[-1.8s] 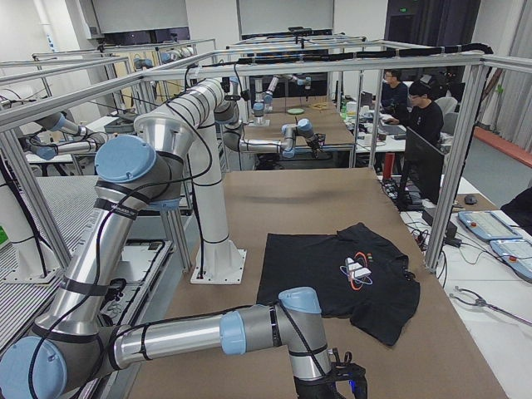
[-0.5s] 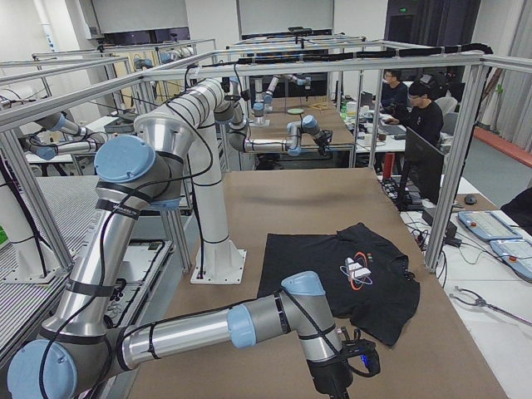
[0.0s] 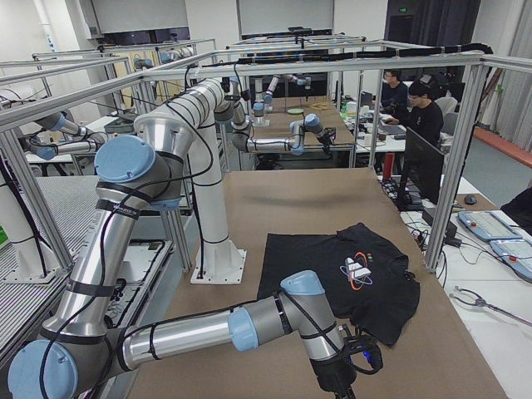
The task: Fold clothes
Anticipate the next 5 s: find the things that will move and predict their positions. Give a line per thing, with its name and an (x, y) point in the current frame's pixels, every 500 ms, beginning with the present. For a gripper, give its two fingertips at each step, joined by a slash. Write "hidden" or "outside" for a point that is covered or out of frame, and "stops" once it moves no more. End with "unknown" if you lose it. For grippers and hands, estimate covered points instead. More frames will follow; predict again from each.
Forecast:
right gripper: (328, 157)/(332, 155) (336, 169)/(340, 168) (344, 182)/(347, 180) (348, 197)/(352, 195) (352, 212)/(356, 211) (357, 227)/(361, 225) (358, 225)/(361, 224) (359, 224)/(362, 224) (360, 226)/(361, 225) (360, 230)/(361, 229) (359, 234)/(361, 233)

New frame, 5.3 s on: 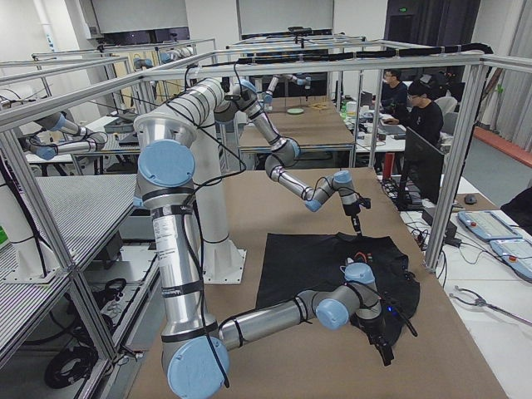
left gripper: (387, 365)/(392, 359) (390, 360)/(396, 355) (394, 356)/(399, 350) (394, 352)/(398, 347) (391, 349)/(395, 345) (389, 347)/(393, 344) (388, 348)/(392, 346) (389, 346)/(391, 345) (389, 330)/(391, 328) (390, 299)/(392, 297) (378, 276)/(381, 275)
right gripper: (359, 236)/(361, 235) (356, 243)/(358, 243) (353, 251)/(354, 250) (351, 254)/(353, 253) (350, 255)/(352, 254) (350, 256)/(351, 255) (348, 257)/(350, 255) (347, 258)/(350, 256) (349, 254)/(352, 252) (353, 247)/(356, 245) (357, 241)/(360, 239)

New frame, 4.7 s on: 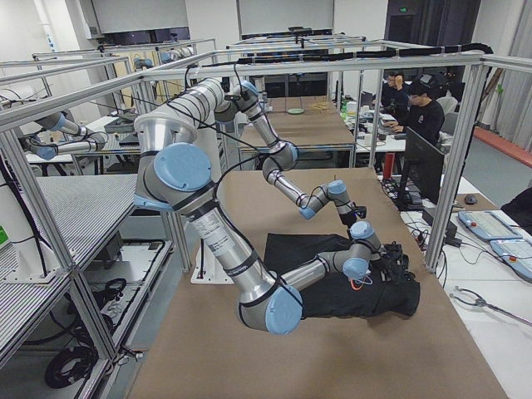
left gripper: (390, 284)/(392, 283) (369, 270)/(371, 268) (366, 269)/(369, 267) (359, 271)/(363, 269) (347, 280)/(351, 277) (324, 283)/(329, 278) (302, 286)/(307, 282) (281, 291)/(286, 287) (260, 306)/(265, 302) (254, 311)/(259, 306) (254, 312)/(259, 307)
right gripper: (355, 244)/(358, 241) (358, 239)/(362, 237) (359, 238)/(362, 236) (358, 238)/(362, 235) (357, 237)/(360, 235) (341, 236)/(344, 233) (314, 236)/(317, 233) (285, 236)/(289, 234) (272, 235)/(276, 233) (269, 236)/(272, 233) (267, 236)/(271, 234)

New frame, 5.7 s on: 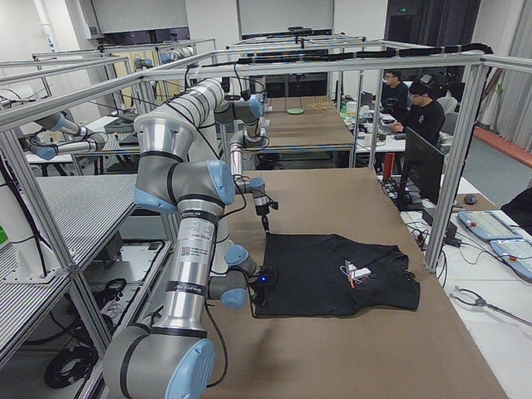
left gripper: (254, 313)/(259, 308) (254, 315)/(259, 310) (254, 317)/(258, 313) (253, 317)/(258, 313) (253, 317)/(257, 314) (253, 317)/(256, 314) (254, 316)/(256, 314) (255, 316)/(256, 314) (255, 315)/(257, 313) (263, 304)/(265, 302) (272, 292)/(274, 291)
right gripper: (266, 237)/(269, 234) (266, 236)/(269, 234) (267, 236)/(269, 234) (267, 236)/(269, 234) (267, 236)/(269, 234) (267, 236)/(269, 234) (267, 236)/(269, 234) (267, 235)/(269, 234) (267, 235)/(269, 234) (279, 225)/(281, 224) (291, 215)/(293, 214)

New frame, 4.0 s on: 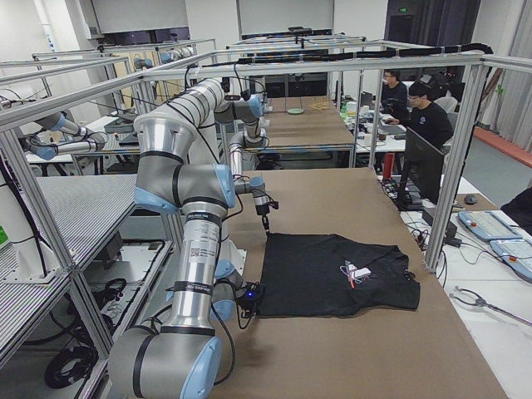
black printed T-shirt: (334, 277) (337, 275) (340, 273) (329, 271) (310, 270) (306, 275) (301, 279) (301, 282) (309, 284) (313, 285) (314, 286)
left gripper: (255, 315)/(257, 313) (264, 303)/(266, 302) (272, 292)/(274, 290) (259, 278)/(261, 276) (232, 262)/(235, 261) (238, 266)/(241, 264) (245, 270)/(247, 268) (259, 279)/(261, 277) (287, 294)/(289, 293) (306, 309)/(309, 307) (317, 322)/(319, 320)
right gripper: (267, 235)/(269, 234) (279, 225)/(282, 224) (291, 214)/(294, 213) (284, 209)/(286, 208) (265, 206)/(267, 205) (278, 207)/(281, 206) (293, 207)/(295, 207) (310, 210)/(312, 209) (331, 216)/(333, 215) (345, 224)/(347, 223) (351, 234)/(353, 234)

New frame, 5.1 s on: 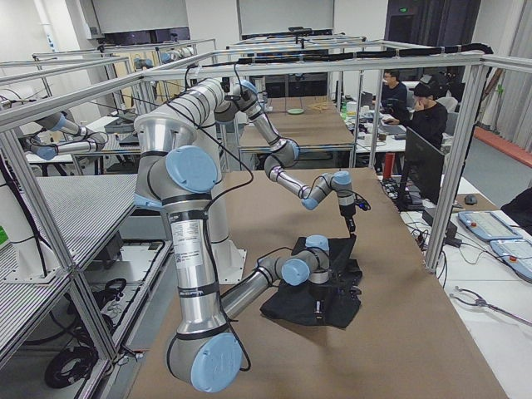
black printed T-shirt: (314, 286) (314, 288) (314, 289) (314, 289) (314, 289) (314, 289) (315, 289) (321, 283) (326, 277) (345, 272) (353, 270)
right gripper: (352, 236)/(354, 235) (353, 241)/(356, 239) (346, 242)/(350, 240) (326, 237)/(329, 235) (310, 237)/(313, 235) (304, 240)/(307, 239) (301, 242)/(303, 241) (318, 238)/(321, 237) (336, 233)/(338, 232) (364, 233)/(366, 232) (377, 231)/(379, 230)

